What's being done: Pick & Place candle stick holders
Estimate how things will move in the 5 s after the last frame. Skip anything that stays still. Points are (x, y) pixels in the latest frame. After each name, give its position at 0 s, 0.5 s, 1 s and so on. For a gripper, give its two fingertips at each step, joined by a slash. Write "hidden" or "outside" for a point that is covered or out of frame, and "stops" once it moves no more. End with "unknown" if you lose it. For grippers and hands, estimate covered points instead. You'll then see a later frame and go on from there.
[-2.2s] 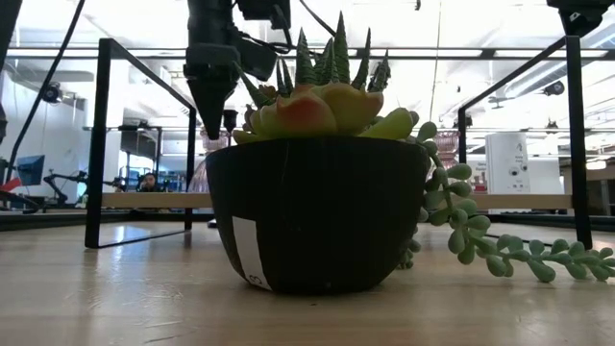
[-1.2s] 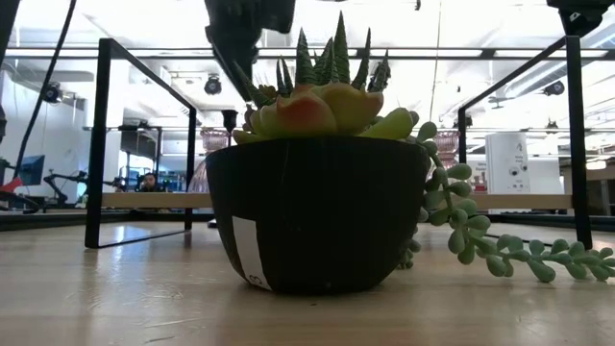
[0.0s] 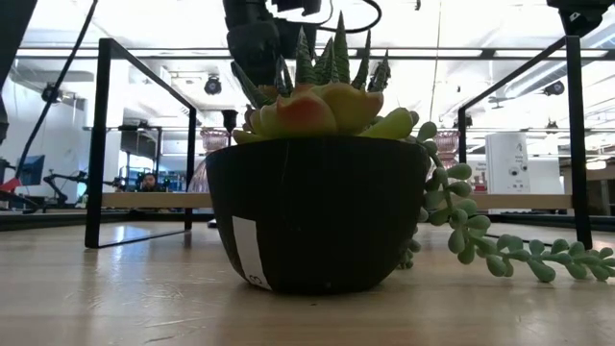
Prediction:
robot's left gripper: (274, 126)/(272, 122) (273, 130)/(271, 126) (275, 129)/(273, 124) (275, 122)/(274, 118) (270, 51)/(271, 48) (241, 16)/(250, 18) (287, 51)/(297, 51) (294, 87)/(300, 85) (289, 110)/(294, 109) (302, 128)/(306, 127) (323, 142)/(328, 141)

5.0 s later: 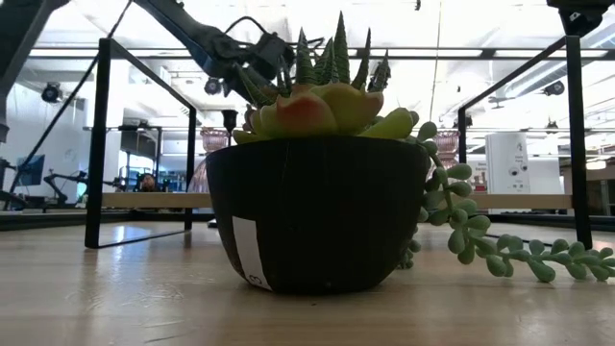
tall black candlestick holder: hidden hidden (319, 37) (300, 0) (299, 0) (298, 0) (314, 4) (355, 13) (339, 46) (332, 67) (334, 78)
robot's left gripper: (323, 142)/(328, 141) (328, 133)/(329, 133) (325, 24)/(326, 23) outside outside outside outside outside outside (341, 32)/(341, 31) (348, 52)/(349, 51)

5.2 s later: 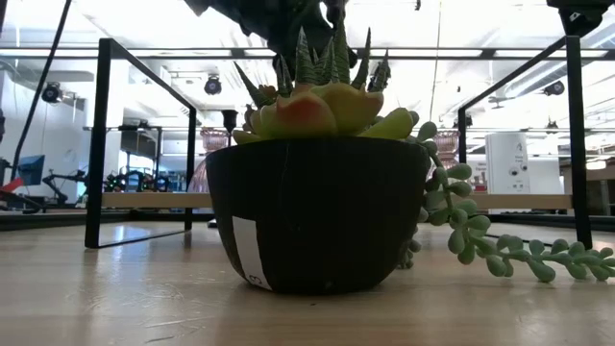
robot's left gripper: (351, 53)/(351, 51) (351, 52)/(351, 50) (349, 57)/(349, 53) (351, 57)/(353, 39) (352, 27)/outside outside outside (222, 33)/(237, 31) (219, 72)/(230, 66) (206, 121)/(215, 113) (202, 145)/(206, 140)

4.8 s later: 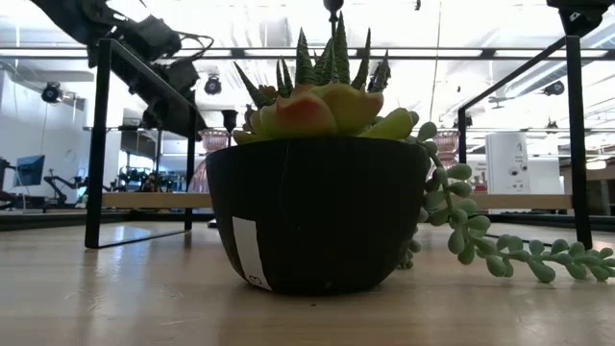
short black candlestick holder: (230, 169) (230, 169) (230, 169) (231, 159) (237, 109) (252, 29) (260, 1) (276, 30) (280, 61) (279, 76) (282, 84)
robot's left gripper: (203, 136)/(209, 130) (213, 144)/(214, 138) (233, 153)/(234, 147) (242, 147)/(242, 146) (250, 91)/(250, 91) (262, 9)/(262, 9) outside outside (294, 21)/(294, 20) (293, 43)/(293, 42) (296, 56)/(296, 55)

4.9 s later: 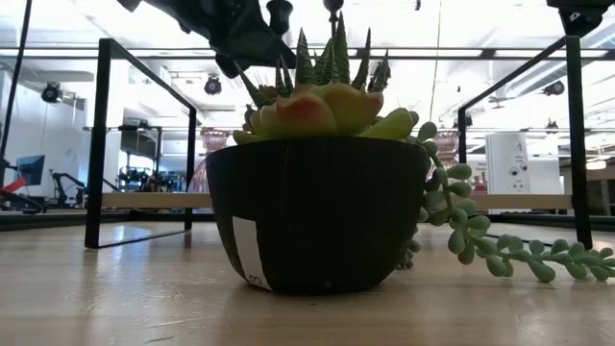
short black candlestick holder: (281, 83) (286, 91) (293, 99) stops
robot's left gripper: (294, 54)/(294, 53) (300, 64)/(301, 63) (308, 73)/(308, 72) (309, 75)/(309, 74) (309, 76)/(309, 73) (307, 82)/(311, 68) (300, 74)/(305, 57) (281, 56)/(283, 36) (230, 26)/(225, 4) (170, 30)/(156, 13) (147, 64)/(142, 60)

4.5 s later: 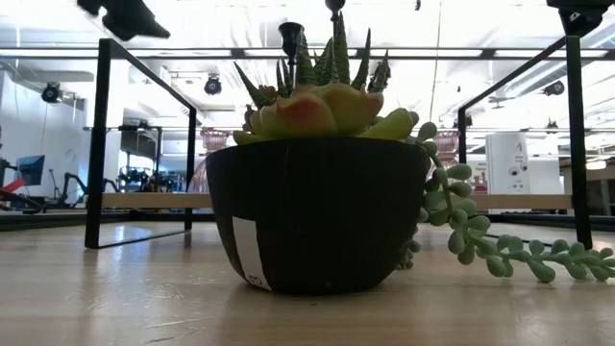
robot's left gripper: (170, 30)/(156, 13) (147, 64)/(142, 60) (136, 89)/(136, 89) (137, 101)/(137, 101) (128, 104)/(127, 104) stops

